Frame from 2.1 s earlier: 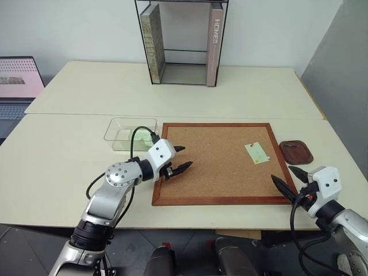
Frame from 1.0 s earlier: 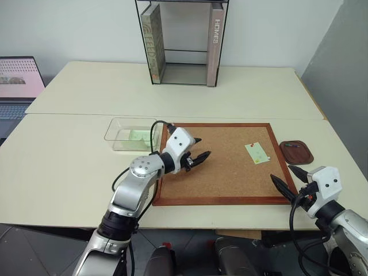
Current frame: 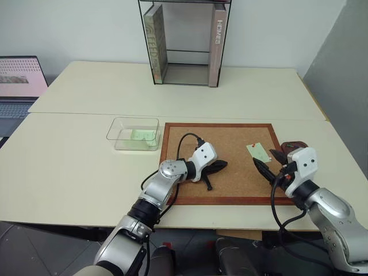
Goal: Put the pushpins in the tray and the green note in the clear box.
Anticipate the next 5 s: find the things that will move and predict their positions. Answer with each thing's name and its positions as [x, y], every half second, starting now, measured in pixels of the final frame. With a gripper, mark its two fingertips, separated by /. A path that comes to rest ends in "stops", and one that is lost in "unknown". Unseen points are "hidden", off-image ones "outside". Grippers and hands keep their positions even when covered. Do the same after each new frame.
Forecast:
right gripper: [252, 158]/[269, 150] [251, 143]/[266, 138] [250, 144]/[256, 142] [250, 142]/[252, 141] [256, 129]/[259, 128] [281, 137]/[283, 136] [296, 152]/[298, 151] [284, 155]/[296, 148] [268, 156]/[284, 149] [265, 157]/[277, 154] [269, 156]/[271, 155]

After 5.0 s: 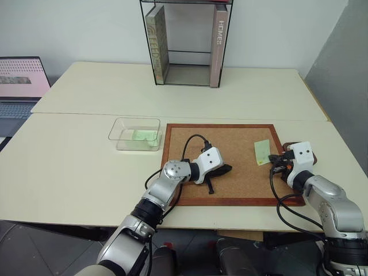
green note: [263, 152] [262, 152] [262, 152] [262, 152] [262, 152] [263, 152] [262, 148] [261, 143] [256, 139] [253, 138] [246, 137]
yellow pushpin: [260, 162] [260, 162] [260, 162] [260, 162] [260, 162] [260, 162] [260, 158] [259, 153] [256, 150] [252, 149] [247, 150]
left gripper: [231, 166]/[232, 168] [231, 166]/[232, 168] [231, 166]/[232, 168] [231, 166]/[232, 168] [231, 166]/[232, 168] [231, 166]/[232, 168] [231, 166]/[232, 168] [231, 165]/[232, 167] [232, 159]/[233, 163] [233, 142]/[243, 150] [243, 137]/[252, 141]
right gripper: [269, 156]/[271, 155] [275, 153]/[277, 151] [283, 151]/[286, 149] [291, 150]/[294, 147] [277, 156]/[285, 151] [261, 162]/[272, 157] [258, 159]/[265, 156] [257, 154]/[260, 152] [253, 151]/[256, 148] [250, 150]/[253, 147] [244, 150]/[247, 149]

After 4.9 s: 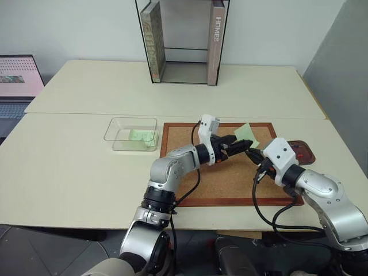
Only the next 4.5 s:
green note: [247, 137] [244, 139] [241, 139] [238, 139] [237, 140] [238, 138] [195, 123] [161, 121] [153, 128] [144, 136]
left gripper: [242, 136]/[253, 141] [247, 139]/[250, 140] [244, 139]/[247, 140] [241, 139]/[243, 140] [240, 140]/[242, 141] [241, 139]/[243, 139] [197, 122]/[200, 123] [165, 114]/[170, 117] [157, 113]/[167, 119] [148, 113]/[165, 122]
right gripper: [244, 150]/[248, 148] [243, 152]/[246, 150] [263, 152]/[266, 150] [283, 152]/[286, 150] [298, 153]/[300, 151] [290, 149]/[299, 145] [247, 146]/[258, 133] [224, 146]/[233, 129] [219, 144]/[229, 127] [215, 142]/[225, 125]

